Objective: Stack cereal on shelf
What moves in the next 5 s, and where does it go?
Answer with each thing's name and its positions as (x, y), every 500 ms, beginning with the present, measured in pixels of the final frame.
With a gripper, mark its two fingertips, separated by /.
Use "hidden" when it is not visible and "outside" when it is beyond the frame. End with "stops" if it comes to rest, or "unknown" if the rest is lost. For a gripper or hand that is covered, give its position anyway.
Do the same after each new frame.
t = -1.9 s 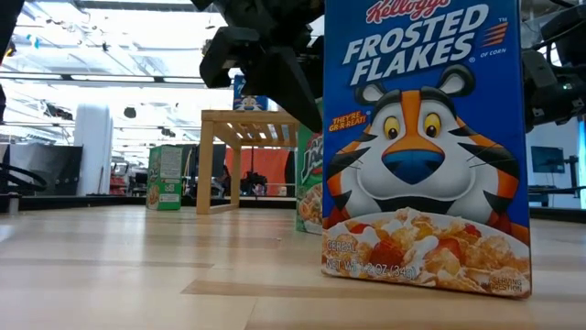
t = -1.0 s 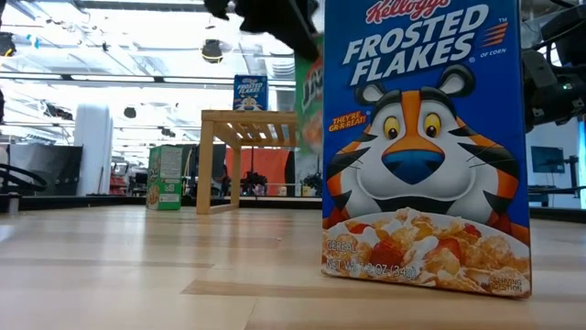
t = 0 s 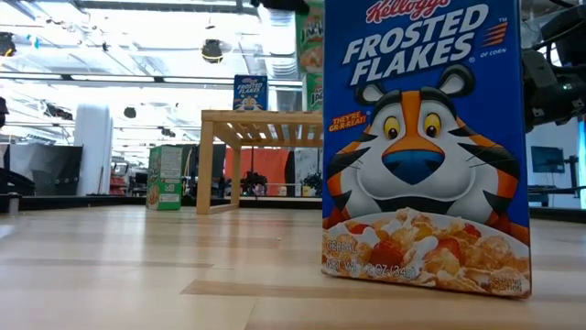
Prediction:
green Apple Jacks cereal box: (322, 36) (322, 72) (318, 85) (325, 84) (330, 83) (331, 88) (334, 91) (333, 90) (328, 89) stops
robot's left gripper: (301, 14)/(305, 16) (314, 39)/(320, 40) (313, 57)/(320, 55) (316, 47)/(323, 45) (322, 48)/(329, 46) (322, 59)/(329, 57) (324, 68)/(331, 66) (322, 71)/(329, 69) (315, 78)/(325, 77) (308, 56)/(317, 56) (301, 39)/(302, 34)

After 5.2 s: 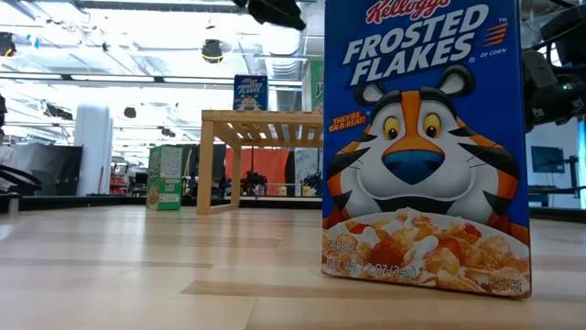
blue Frosted Flakes cereal box: (425, 136) (425, 136) (425, 136) (425, 136) (450, 136) (452, 136) (452, 136) (452, 136) (452, 137) (416, 102) (334, 25)
robot's left gripper: (302, 27)/(297, 19) outside (346, 12)/outside (358, 48)/(348, 25) (363, 62)/(353, 38) (367, 35)/outside (374, 65)/(364, 34) (382, 77)/(374, 48) (382, 75)/(377, 55) (371, 54)/(366, 33) outside

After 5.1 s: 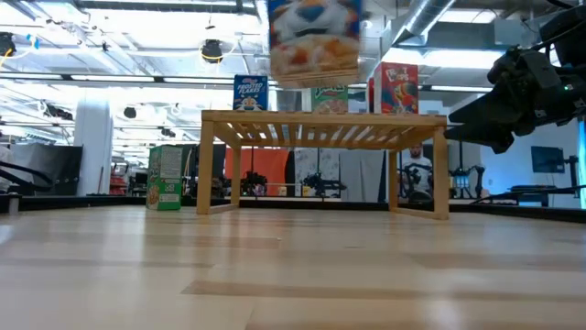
blue Frosted Flakes cereal box: (315, 7) (273, 24) (254, 58) (247, 79) (246, 87) stops
robot's left gripper: outside outside (238, 37)/(236, 34) (234, 64)/(232, 60) (233, 67)/(231, 64) (233, 67)/(231, 63) (228, 54)/(227, 50) (208, 68)/(207, 63) (220, 78)/(220, 73) (224, 81)/(224, 76) (182, 63)/(186, 50)

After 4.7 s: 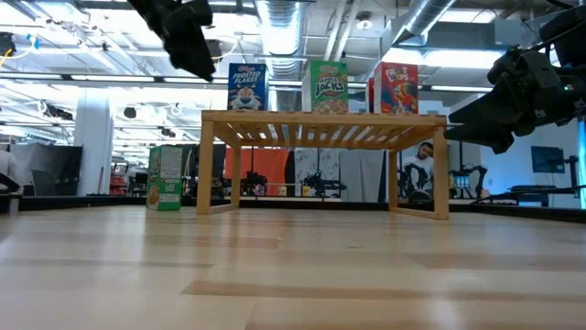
red Froot Loops cereal box: hidden hidden hidden hidden hidden hidden hidden hidden hidden (216, 55) (276, 81)
robot's left gripper: (209, 77)/(211, 69) (168, 58)/(174, 41) (145, 58)/(156, 36) (90, 62)/(104, 32) (11, 49)/outside outside outside outside (63, 60)/(62, 32) (254, 34)/(257, 17) (285, 62)/(286, 51)

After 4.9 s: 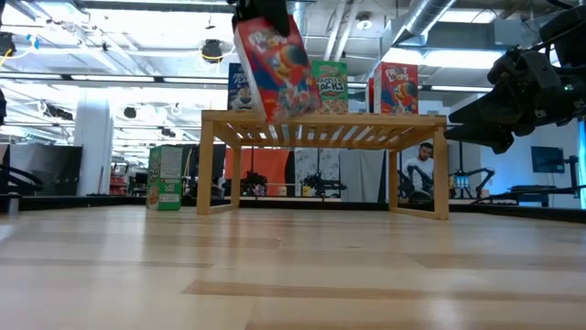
red Froot Loops cereal box: (277, 69) (272, 131) (275, 155) (281, 169) stops
robot's left gripper: (284, 55)/(286, 44) (288, 113)/(285, 104) (293, 132)/(289, 124) (294, 133)/(290, 123) (293, 91)/(289, 77) (258, 8)/outside (182, 36)/(163, 21) (134, 69)/(111, 55) (130, 94)/(105, 83) (141, 107)/(125, 95) (141, 107)/(124, 98)

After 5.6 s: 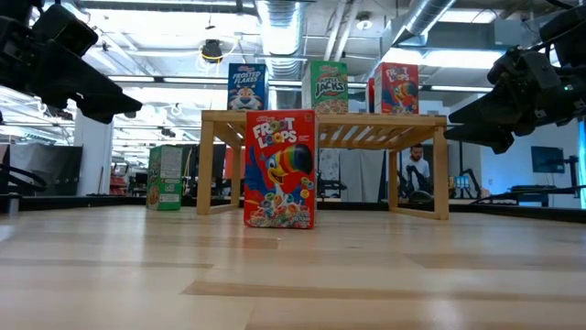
red Froot Loops cereal box: (281, 169) (281, 169) (281, 169) (281, 169) (281, 169) (281, 169) (281, 169) (281, 169) (284, 168) (308, 148) (371, 94)
robot's right gripper: (437, 136)/(433, 151) (437, 99)/(429, 113) (408, 51)/(400, 69) (336, 28)/(337, 59) (288, 52)/(296, 88) (276, 94)/(286, 123) (285, 125)/(297, 145) (278, 143)/(290, 158) (286, 153)/(293, 162) (312, 137)/(314, 147) (374, 81)/(370, 93)

